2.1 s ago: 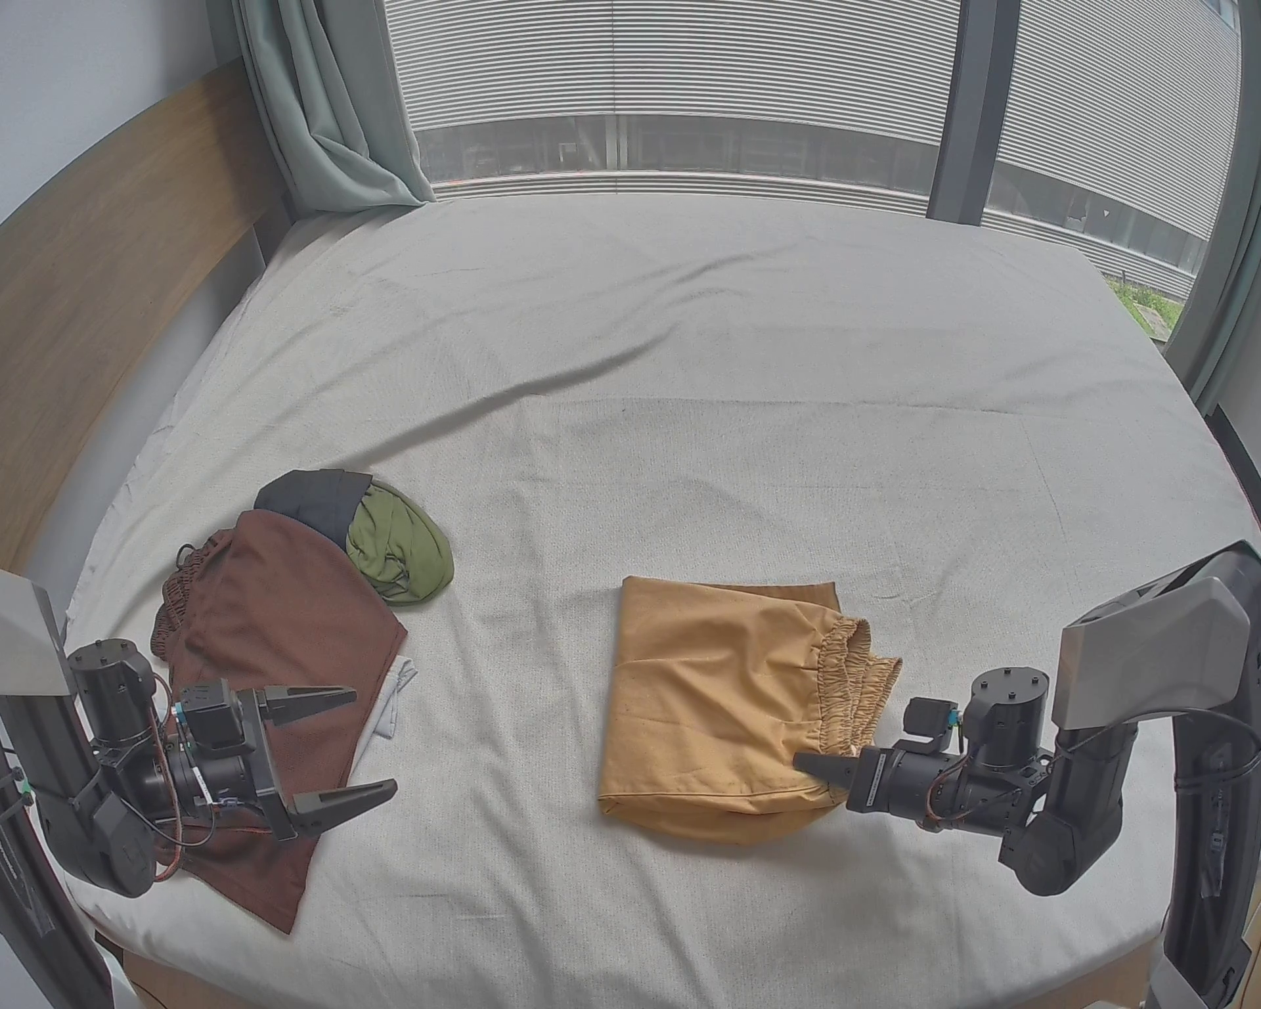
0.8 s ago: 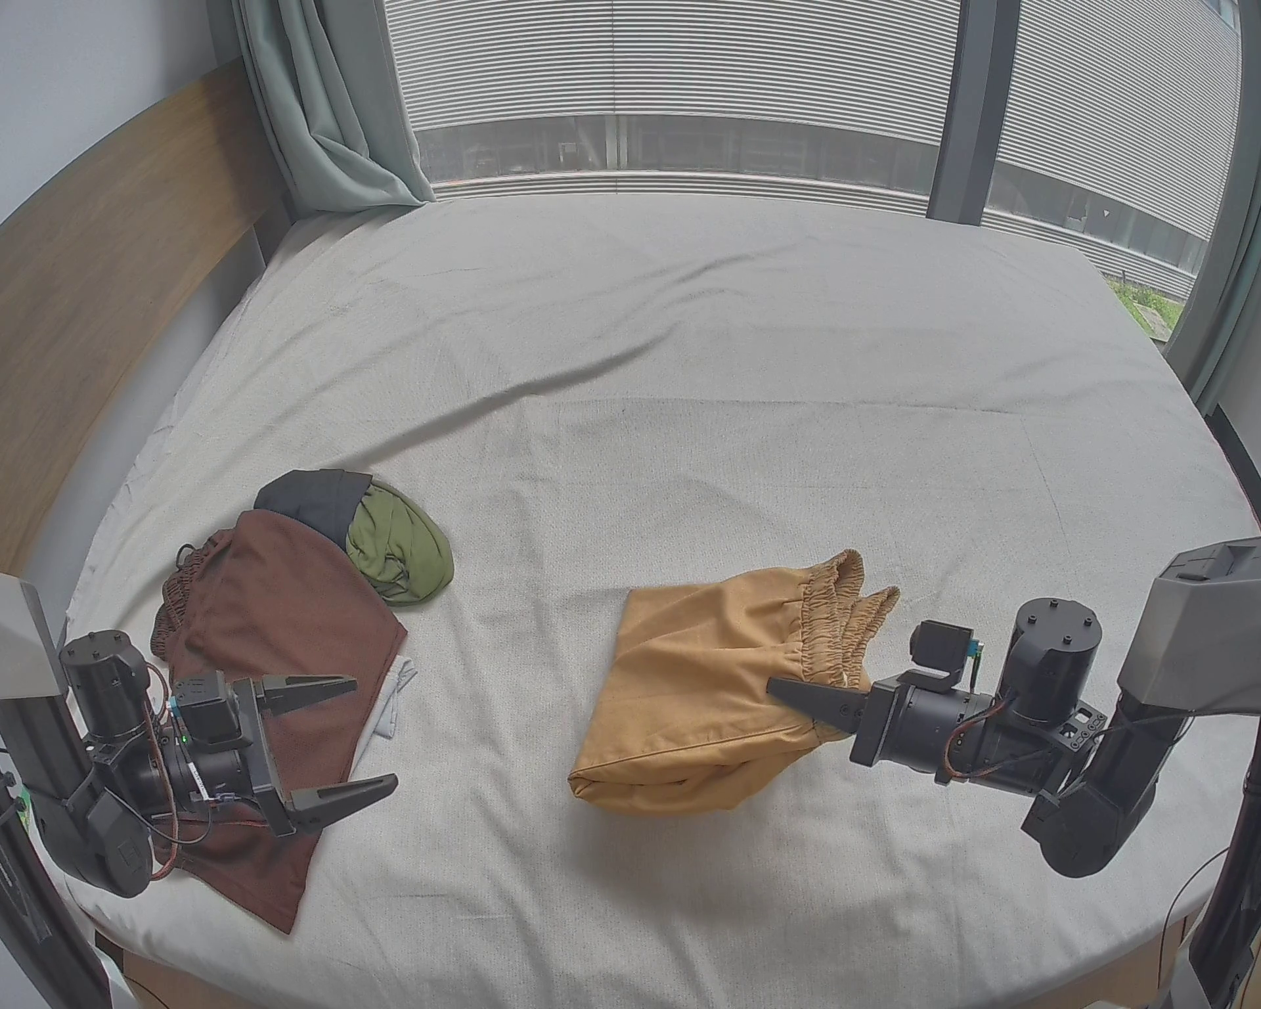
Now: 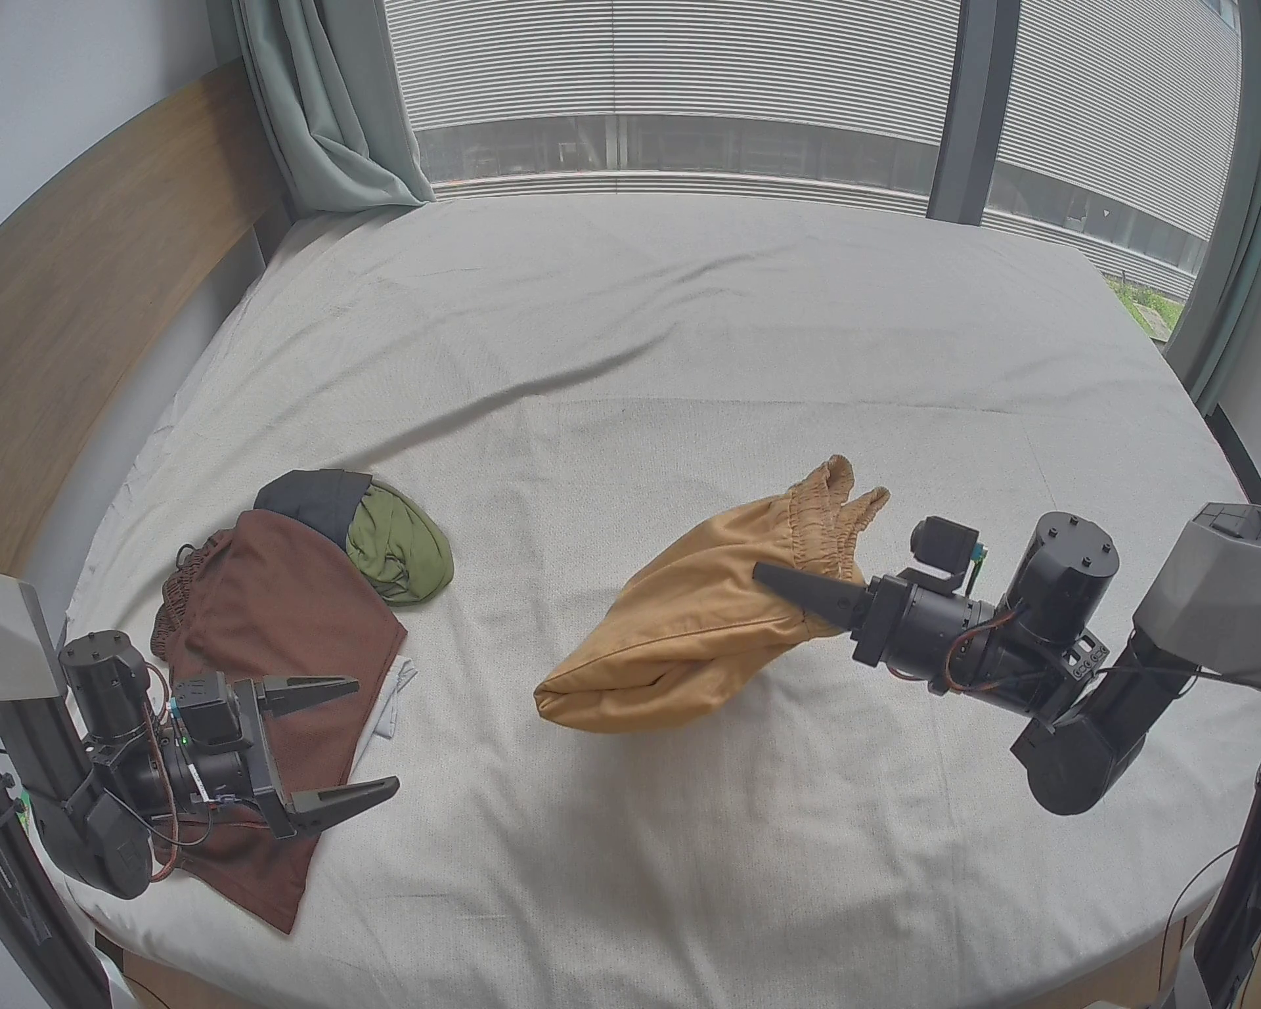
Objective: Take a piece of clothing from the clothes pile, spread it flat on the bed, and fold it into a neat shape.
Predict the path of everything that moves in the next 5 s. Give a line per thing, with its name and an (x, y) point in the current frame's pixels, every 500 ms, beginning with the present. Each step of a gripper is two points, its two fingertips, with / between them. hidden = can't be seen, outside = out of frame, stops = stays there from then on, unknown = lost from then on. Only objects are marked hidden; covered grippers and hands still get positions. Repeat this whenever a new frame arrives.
tan folded shorts: (705, 609) (690, 538) (680, 510) (674, 509) (668, 508) (666, 517) (664, 526) (662, 534) (670, 549) (678, 563) (686, 577)
robot's left gripper: (357, 688)/(394, 782) (364, 692)/(400, 788) (365, 692)/(401, 789) (364, 692)/(400, 789) (365, 693)/(401, 790) (365, 694)/(401, 791) (367, 700)/(402, 797) stops
robot's right gripper: (759, 566)/(765, 565) (745, 487)/(750, 489) (730, 460)/(736, 463) (723, 423)/(728, 427) (714, 461)/(719, 464) (716, 425)/(722, 429) (707, 396)/(712, 400) (711, 509)/(717, 512) (741, 566)/(747, 569) (732, 574)/(753, 582) (736, 662)/(771, 660)

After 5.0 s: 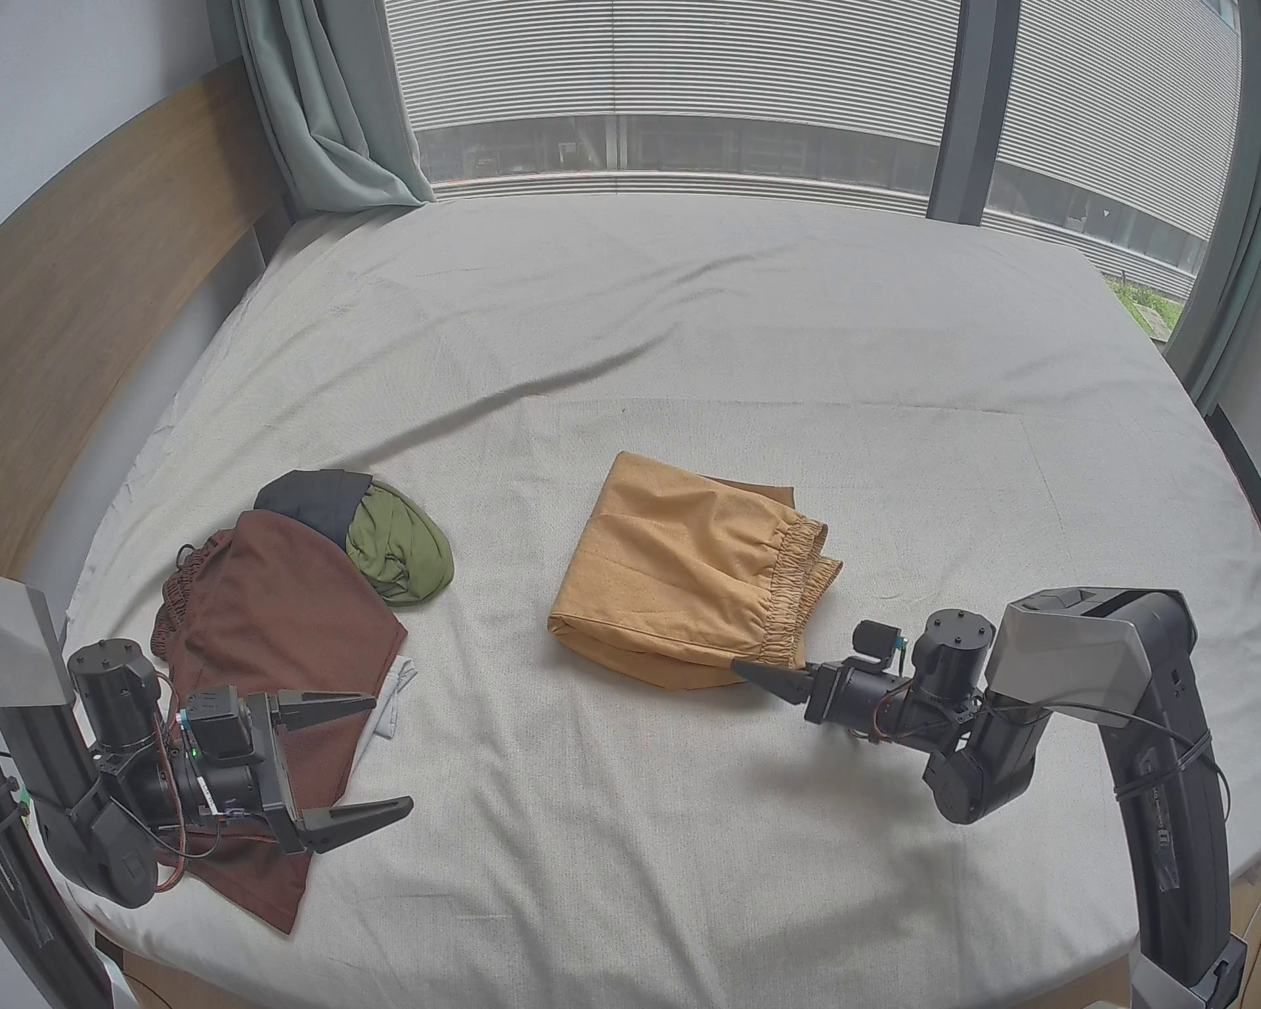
robot's left gripper: (373, 705)/(408, 802) (371, 701)/(406, 799) (371, 699)/(406, 798) (372, 700)/(407, 798) (373, 701)/(408, 798) (376, 700)/(410, 798) (396, 702)/(432, 806) (408, 718)/(443, 847) (407, 717)/(450, 897) (328, 716)/(391, 915) (213, 765)/(294, 973)
robot's right gripper: (736, 662)/(771, 660) (724, 739)/(763, 721) (713, 590)/(744, 580) (740, 543)/(769, 542) (749, 600)/(780, 597) (777, 608)/(813, 597) (842, 612)/(886, 572) (969, 634)/(1017, 576) (1060, 702)/(1111, 620) (1133, 839)/(1177, 723) (1140, 972)/(1192, 833)

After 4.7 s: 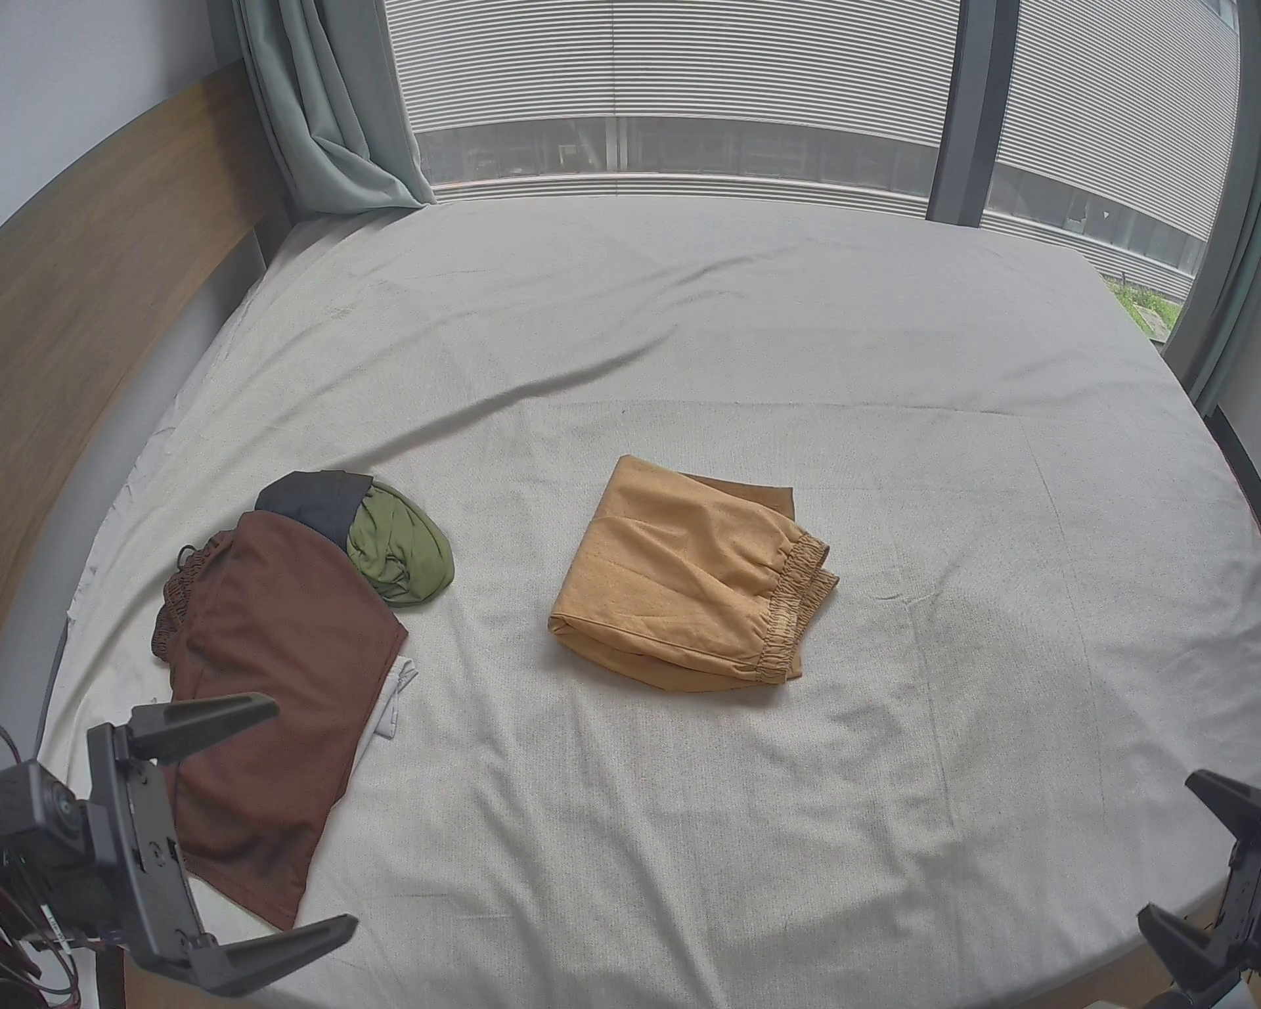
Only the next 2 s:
robot's left gripper: (269, 711)/(343, 918) (188, 814)/(276, 1005) (144, 868)/outside (91, 845)/(199, 948) (60, 848)/(151, 900)
robot's right gripper: (1144, 905)/(1191, 777) (1140, 944)/(1202, 825) (1185, 847)/(1252, 798) stops

